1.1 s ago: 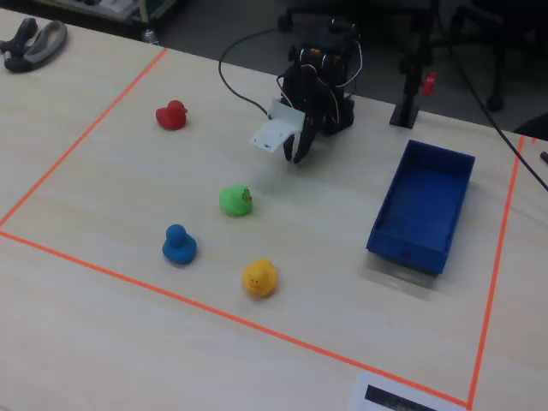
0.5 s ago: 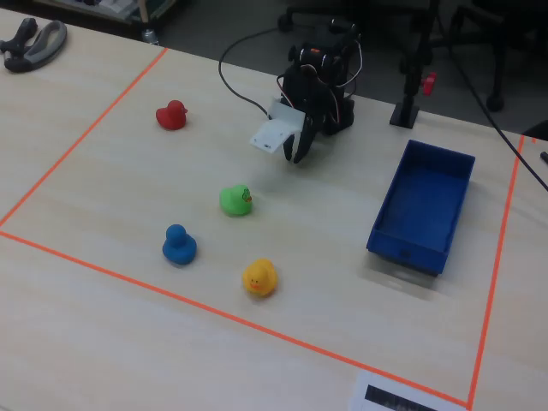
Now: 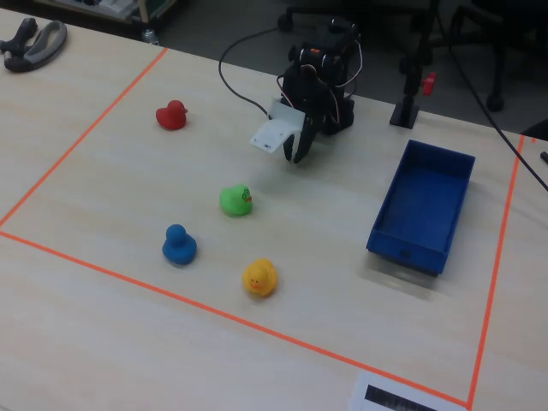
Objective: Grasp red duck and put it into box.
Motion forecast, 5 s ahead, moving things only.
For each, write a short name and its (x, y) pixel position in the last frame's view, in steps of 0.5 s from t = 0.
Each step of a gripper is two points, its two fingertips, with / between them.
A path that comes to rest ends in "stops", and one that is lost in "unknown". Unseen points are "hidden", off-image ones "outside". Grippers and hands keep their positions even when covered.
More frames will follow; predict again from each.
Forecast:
gripper: (291, 163)/(292, 163) (291, 163)/(292, 163) (291, 163)/(292, 163) (291, 163)/(292, 163) (291, 163)/(296, 166) (280, 151)/(281, 152) (191, 73)/(200, 92) (159, 76)/(161, 101) (162, 88)/(165, 115) (165, 96)/(170, 123) (171, 106)/(177, 133)

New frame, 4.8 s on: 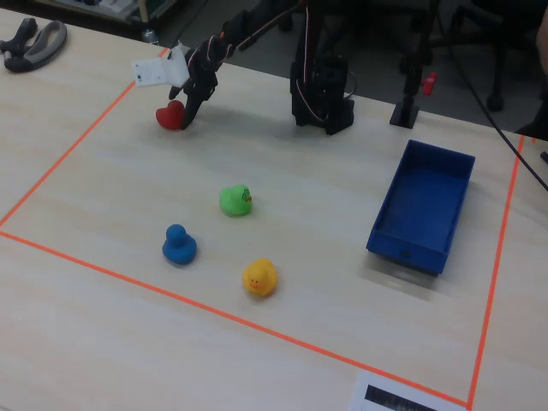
red rubber duck: (172, 116) (171, 114) (170, 113) (175, 109) (250, 119) (325, 129) (386, 142) (414, 176) (440, 186) (435, 172) (435, 172)
gripper: (170, 101)/(176, 127) (168, 108)/(174, 134) (163, 111)/(167, 128) (168, 112)/(169, 118) (216, 107)/(217, 111) (321, 138)/(325, 140) (387, 149)/(393, 151) (419, 189)/(426, 191) (411, 190)/(434, 198) (340, 149)/(342, 150) (283, 147)/(283, 147)

